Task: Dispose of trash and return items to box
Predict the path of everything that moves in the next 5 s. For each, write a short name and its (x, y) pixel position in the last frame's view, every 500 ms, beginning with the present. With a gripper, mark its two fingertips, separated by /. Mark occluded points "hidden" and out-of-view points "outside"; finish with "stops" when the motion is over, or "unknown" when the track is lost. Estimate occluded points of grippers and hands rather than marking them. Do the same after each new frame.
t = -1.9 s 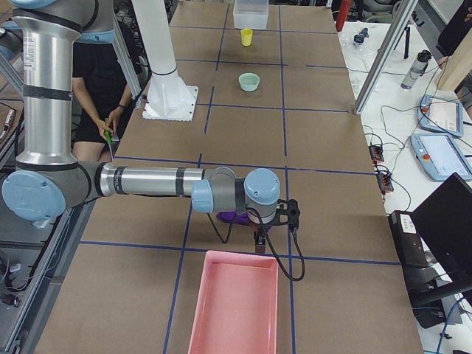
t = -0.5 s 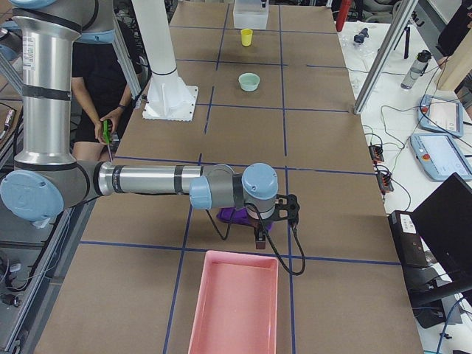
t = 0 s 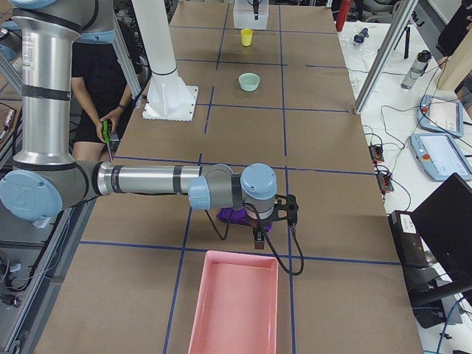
yellow cup: (246, 37) (246, 37) (246, 37) (246, 37) (246, 37) (248, 33) (250, 27) (253, 21) (261, 10) hidden hidden
robot's left gripper: (256, 19)/(256, 23) (252, 26)/(252, 30) (248, 29)/(247, 34) (246, 31)/(245, 36) (247, 36)/(247, 38) (248, 36)/(248, 36) (250, 28)/(250, 28) (254, 22)/(253, 22) (261, 12)/(261, 12) outside outside
robot's right gripper: (260, 218)/(260, 244) (260, 216)/(261, 243) (260, 216)/(261, 242) (260, 214)/(260, 240) (258, 212)/(259, 238) (258, 212)/(259, 238) (260, 208)/(262, 234) (260, 197)/(261, 221) (259, 188)/(260, 210) (245, 191)/(247, 210) (236, 193)/(240, 212)

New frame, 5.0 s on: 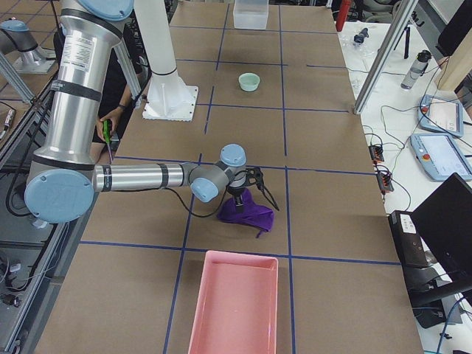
yellow cup: hidden hidden hidden hidden hidden (254, 3) (253, 7) (251, 12) (250, 15) stops
purple cloth: (246, 212) (246, 213) (247, 213) (249, 214) (254, 204) (259, 188) (264, 179) (269, 174) (270, 176) (267, 184) (262, 199)
robot's left gripper: outside outside outside outside outside outside (253, 10)/(252, 10) (252, 15)/(251, 15) (254, 14)/(252, 16) outside/(260, 2) outside
robot's right gripper: (236, 194)/(240, 212) (234, 199)/(237, 217) (236, 207)/(237, 213) (243, 206)/(243, 207) (248, 185)/(248, 186) (253, 170)/(253, 171) (256, 159)/(256, 160) (259, 152)/(259, 154) (261, 153)/(261, 154) (259, 156)/(259, 157) (254, 184)/(255, 185)

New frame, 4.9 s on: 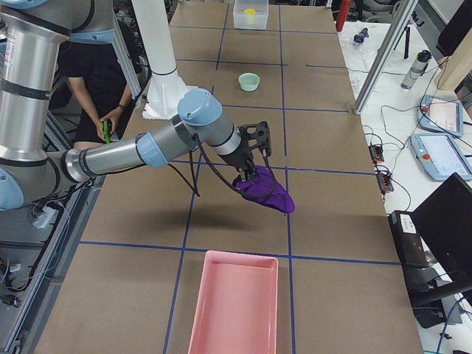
pale green bowl: (249, 82) (249, 82) (249, 82) (249, 82) (249, 82) (249, 82) (249, 82) (249, 82) (250, 80) (258, 66) (266, 52)
purple cloth: (264, 190) (252, 235) (246, 262) (240, 288) (235, 308) stops
robot's left gripper: outside outside (266, 17)/(265, 21) (260, 33)/(260, 37) (256, 50)/(257, 54) (254, 63)/(256, 69) (250, 71)/(252, 79) (247, 76)/(249, 83) (247, 80)/(248, 82) (249, 73)/(249, 73) (262, 53)/(262, 53)
robot's right gripper: (256, 175)/(256, 176) (245, 222)/(245, 224) (236, 268)/(236, 270) (230, 291)/(230, 294) (227, 282)/(228, 306) (229, 271)/(228, 304) (232, 265)/(233, 298) (236, 263)/(237, 295) (237, 262)/(239, 294) (237, 260)/(240, 291) (242, 250)/(243, 280)

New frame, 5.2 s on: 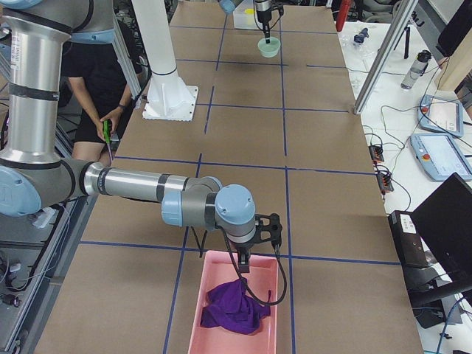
pale green bowl: (269, 47) (274, 30) (278, 10) hidden hidden (254, 10) stops
robot's left gripper: (267, 46)/(267, 47) (273, 30)/(273, 30) (279, 9)/(279, 10) outside outside outside outside outside outside stops
robot's right gripper: (245, 239)/(246, 268) (252, 213)/(252, 239) (254, 209)/(255, 234) stops

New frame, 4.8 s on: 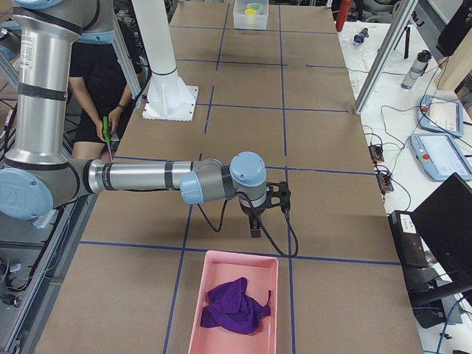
robot's right gripper: (256, 207)/(257, 233) (256, 208)/(257, 233) (256, 208)/(258, 233) (256, 208)/(258, 233) (258, 207)/(259, 232) (259, 206)/(260, 231) (258, 207)/(260, 233) (256, 217)/(256, 243) stops

